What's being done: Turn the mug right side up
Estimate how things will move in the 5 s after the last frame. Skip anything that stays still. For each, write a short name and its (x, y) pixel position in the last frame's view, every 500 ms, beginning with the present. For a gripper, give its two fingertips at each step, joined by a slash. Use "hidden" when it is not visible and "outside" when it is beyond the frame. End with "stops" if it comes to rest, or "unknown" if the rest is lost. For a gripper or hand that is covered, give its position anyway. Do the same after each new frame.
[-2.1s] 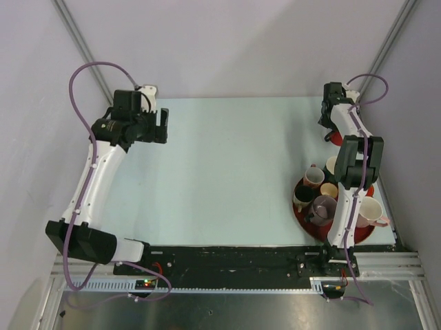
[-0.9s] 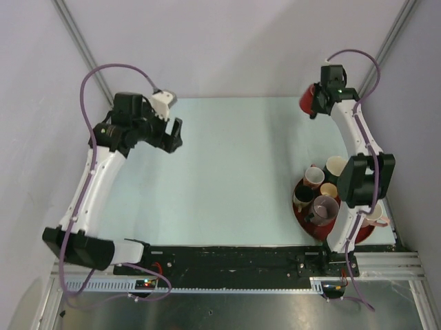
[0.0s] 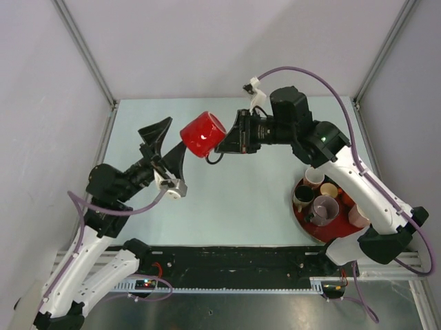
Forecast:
red mug with black handle: (203, 135) (192, 146) (192, 153) (192, 162) (192, 169) (192, 167) (192, 165) (192, 164) (205, 167) (263, 171) (340, 177)
robot's left gripper: (173, 119)/(188, 139) (181, 131)/(184, 134) (179, 128)/(180, 129) (187, 170)/(188, 170) (189, 169)/(191, 170) (187, 172)/(189, 173) (184, 169)/(186, 169) (184, 167)/(185, 167) (184, 168)/(189, 168) (175, 155)/(196, 161) (172, 152)/(194, 160)
robot's right gripper: (217, 148)/(218, 148) (204, 161)/(205, 160) (215, 145)/(237, 144) (198, 164)/(221, 141) (191, 173)/(197, 144) (197, 161)/(200, 140) (189, 159)/(209, 132) (192, 163)/(217, 151) (209, 155)/(210, 155) (266, 153)/(267, 153) (354, 183)/(355, 185)

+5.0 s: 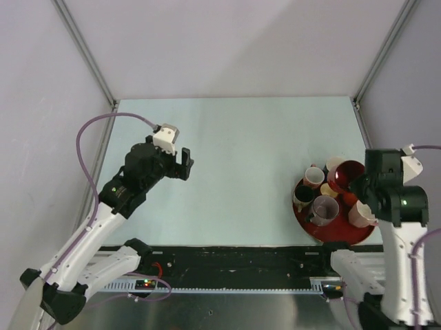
red mug with black handle: (345, 177) (356, 195) (350, 184) (347, 186) (353, 202) (355, 212) (353, 218) (351, 222) (349, 222) (348, 224) (346, 226)
robot's left gripper: (170, 152)/(192, 160) (152, 150)/(174, 152) (150, 154)/(172, 155) (148, 154)/(170, 155) (147, 158)/(169, 158) (145, 156)/(168, 156) (147, 157)/(170, 157) (146, 158)/(169, 158) (148, 159)/(171, 160) stops
robot's right gripper: (357, 186)/(358, 188) (366, 208)/(368, 210) (360, 192)/(361, 194) (357, 192)/(359, 193) (371, 203)/(373, 203) (362, 210)/(364, 210) (362, 216)/(364, 216) (362, 222)/(364, 221) (361, 215)/(362, 215) (358, 218)/(360, 217) (354, 221)/(356, 221)

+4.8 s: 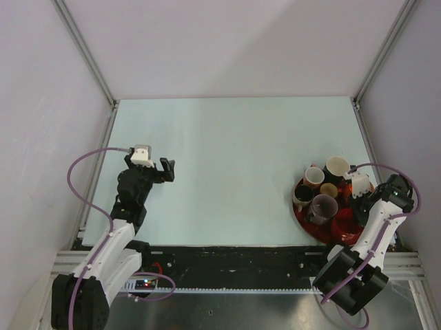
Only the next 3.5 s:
robot's left gripper: (150, 159)/(173, 161) (150, 159)/(173, 161) (150, 159)/(173, 161) (150, 158)/(173, 160) (151, 158)/(174, 161) (152, 157)/(175, 160) (151, 160)/(174, 163) (138, 171)/(162, 169)
robot's right gripper: (355, 220)/(357, 219) (357, 220)/(358, 220) (354, 223)/(356, 222) (353, 221)/(358, 220) (349, 220)/(360, 216) (345, 208)/(362, 201) (321, 170)/(347, 156) (279, 169)/(303, 158)

